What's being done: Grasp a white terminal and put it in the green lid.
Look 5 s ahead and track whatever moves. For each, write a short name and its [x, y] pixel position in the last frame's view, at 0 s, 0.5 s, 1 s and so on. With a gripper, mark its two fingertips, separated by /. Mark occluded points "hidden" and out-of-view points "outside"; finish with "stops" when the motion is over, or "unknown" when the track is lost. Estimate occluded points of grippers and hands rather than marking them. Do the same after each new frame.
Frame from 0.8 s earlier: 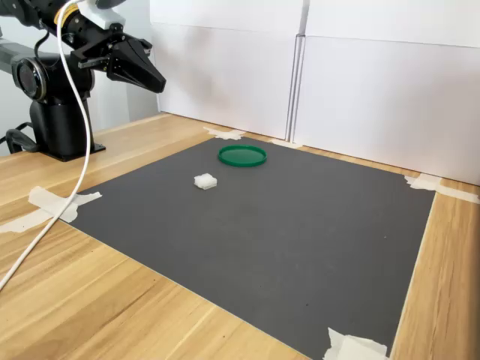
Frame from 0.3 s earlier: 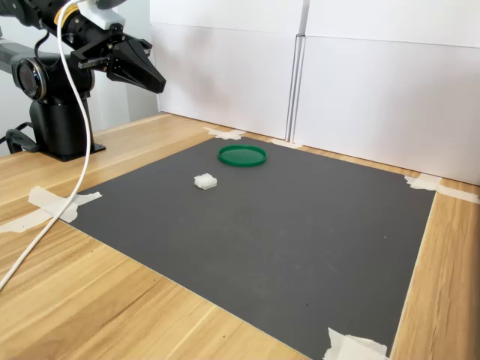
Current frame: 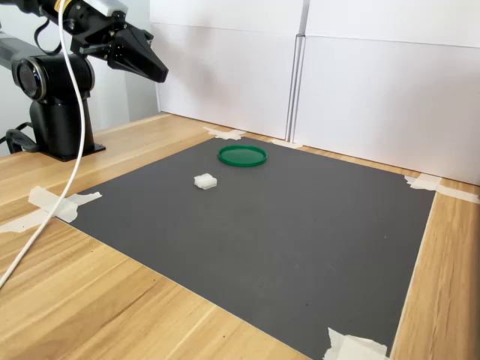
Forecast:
white terminal: [205, 182] [205, 182] [205, 182] [205, 182] [205, 182] [205, 182] [205, 182] [206, 182] [206, 182] [206, 182] [229, 124]
gripper: [165, 82]/[165, 82] [197, 71]/[197, 71] [212, 93]/[212, 93] [203, 104]/[203, 104] [191, 117]/[207, 122] [183, 126]/[207, 137] [190, 141]/[211, 153] [187, 165]/[211, 180] [191, 174]/[216, 189] [200, 177]/[209, 183] [223, 125]/[232, 130]

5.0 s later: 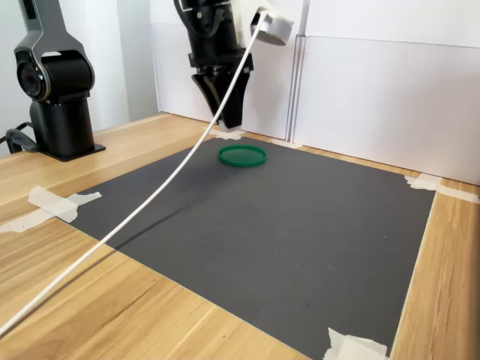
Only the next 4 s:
white terminal: [229, 124] [251, 94] [244, 122] [240, 147] [244, 155] stops
gripper: [223, 125]/[232, 130] [244, 97]/[254, 99] [232, 132]/[241, 136] [235, 143]/[243, 147] [233, 139]/[249, 148] [278, 53]/[280, 51] outside [133, 56]/[133, 56] [134, 92]/[134, 92]

